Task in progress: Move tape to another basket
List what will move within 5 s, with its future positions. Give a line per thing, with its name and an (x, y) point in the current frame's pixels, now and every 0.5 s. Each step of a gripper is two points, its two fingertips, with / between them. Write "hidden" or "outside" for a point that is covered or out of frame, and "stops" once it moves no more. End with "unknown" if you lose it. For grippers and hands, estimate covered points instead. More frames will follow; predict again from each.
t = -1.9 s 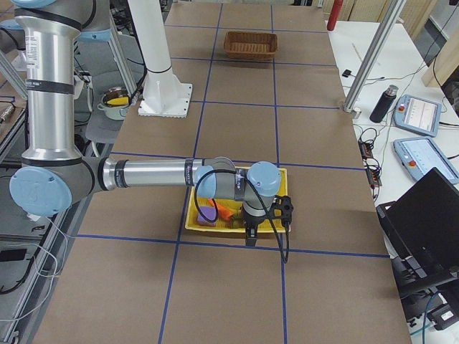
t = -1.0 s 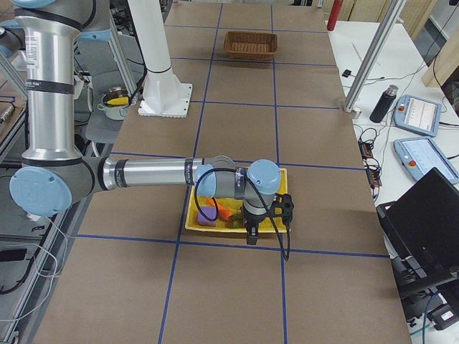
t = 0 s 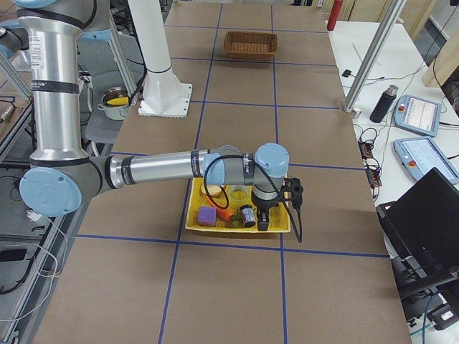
robot's right gripper: (259, 202)/(261, 226) (266, 184)/(267, 208) (271, 166)/(268, 187) (262, 162)/(258, 181) (257, 163)/(254, 181) (250, 169)/(248, 185) (246, 173)/(243, 189) (243, 176)/(240, 191) (240, 175)/(238, 190) (238, 179)/(236, 194) (236, 184)/(236, 189)

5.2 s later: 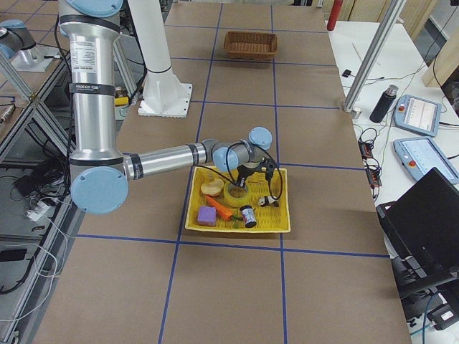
yellow tape roll: (237, 193) (247, 176) (256, 151) (263, 122) (271, 92) (275, 81) (277, 83) (273, 75) (266, 62) (259, 50) (254, 41)
robot's left gripper: outside outside outside outside outside outside (291, 2)/(287, 5) (296, 15)/(294, 16) (287, 34)/(291, 31) (278, 41)/(286, 34) (271, 44)/(278, 33)
robot's right gripper: (238, 181)/(238, 185) (248, 165)/(247, 170) (260, 135)/(259, 140) (268, 87)/(268, 93) (268, 64)/(268, 69) (273, 73)/(275, 78) (274, 73)/(276, 78) (269, 62)/(270, 67) (264, 47)/(265, 52) (256, 34)/(256, 39) (249, 27)/(250, 32)

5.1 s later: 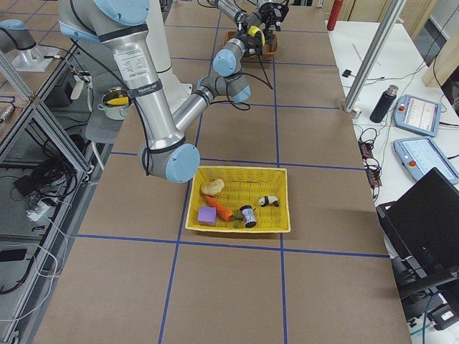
robot's left gripper: (270, 45)/(277, 32) (263, 54)/(270, 41) (254, 59)/(262, 46) (252, 57)/(260, 44) (250, 54)/(258, 41) (250, 54)/(257, 44) (248, 54)/(255, 44) (247, 55)/(252, 47) stops

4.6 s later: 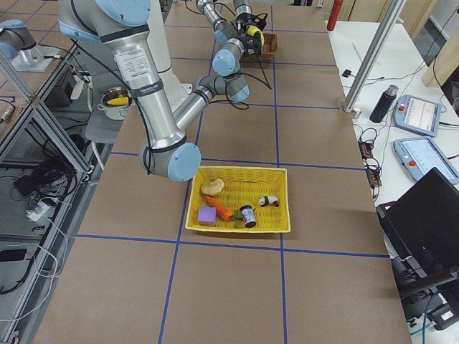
yellow tape roll: (251, 39) (252, 39) (252, 39) (252, 39) (253, 37) (271, 22) (289, 8) hidden hidden hidden (261, 30)
robot's left gripper: (247, 53)/(250, 48) (246, 51)/(249, 47) (246, 51)/(249, 48) (245, 51)/(248, 48) (247, 49)/(249, 46) (266, 37)/(268, 34) (287, 15)/(289, 13) outside outside (267, 11)/(267, 12) (260, 24)/(260, 26)
robot's right gripper: (248, 27)/(249, 32) (247, 22)/(248, 37) (247, 18)/(249, 40) (251, 23)/(252, 45) (260, 40)/(261, 61) (279, 72)/(280, 95) (300, 107)/(300, 130) (322, 139)/(324, 163) (316, 171)/(320, 193) (299, 183)/(304, 203) (290, 181)/(294, 201)

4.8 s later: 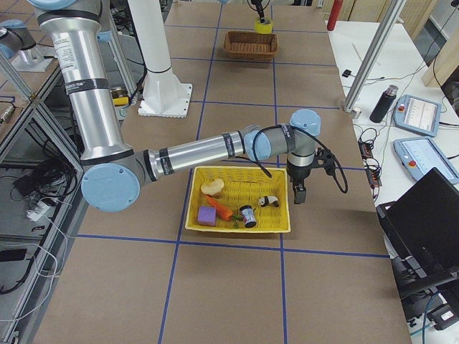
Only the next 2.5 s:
yellow tape roll: (263, 27) (257, 37) (250, 47) stops
robot's left gripper: (262, 20)/(262, 22) (257, 29)/(258, 31) (253, 24)/(255, 32) (254, 7)/(253, 17) outside outside
robot's right gripper: (293, 183)/(297, 203) (286, 180)/(290, 199) (282, 183)/(286, 203) (278, 184)/(280, 205) (273, 192)/(276, 214) (265, 205)/(264, 230)

